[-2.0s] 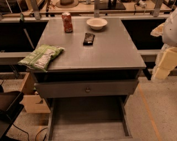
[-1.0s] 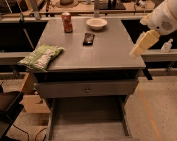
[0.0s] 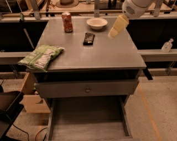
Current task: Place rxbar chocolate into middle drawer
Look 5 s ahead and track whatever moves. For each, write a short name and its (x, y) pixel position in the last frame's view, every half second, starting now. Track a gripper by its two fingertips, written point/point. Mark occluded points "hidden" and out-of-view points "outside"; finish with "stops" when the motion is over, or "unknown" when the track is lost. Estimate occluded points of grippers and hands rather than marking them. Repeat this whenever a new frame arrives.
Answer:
robot gripper: (110, 37)/(125, 17) (109, 35)/(126, 16) (107, 33)/(127, 16) (101, 30)/(128, 20) (96, 26)/(129, 24) (93, 28)/(126, 26) (90, 29)/(123, 27) (86, 30)/(117, 29) (82, 31)/(112, 31) (80, 35)/(110, 34) (79, 38)/(107, 38)

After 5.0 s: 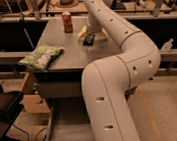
black chocolate rxbar: (89, 39) (89, 39) (89, 39) (90, 39) (90, 39) (91, 38) (95, 34) (104, 37) (111, 48) (120, 68) (123, 78)
robot gripper: (79, 38)/(107, 38) (78, 41)/(105, 39) (80, 40)/(101, 39) (84, 40)/(96, 39) (85, 40)/(95, 39) (87, 39)/(96, 38) (90, 36)/(100, 35) (97, 37)/(109, 37) (105, 47)/(117, 46) (114, 68)/(125, 66) (116, 78)/(127, 74)

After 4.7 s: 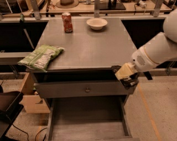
black chocolate rxbar: (125, 77) (122, 79) (117, 90) (109, 106) (102, 115) (96, 118) (93, 116) (91, 115) (90, 116) (90, 118) (88, 123)
robot gripper: (118, 77)/(128, 74) (116, 79)/(126, 75) (110, 90)/(119, 86) (102, 107)/(110, 101) (96, 117)/(103, 110) (91, 120)/(97, 113) (88, 119)/(93, 110) (87, 118)/(91, 109) (87, 119)/(90, 110) (86, 120)/(90, 110) (85, 123)/(89, 110)

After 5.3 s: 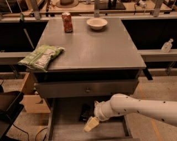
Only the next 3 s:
robot gripper: (85, 131)/(95, 102) (85, 131)/(95, 101) (84, 131)/(93, 99) (86, 131)/(93, 92) (94, 130)/(101, 86) (106, 130)/(121, 86) (110, 128)/(127, 85)

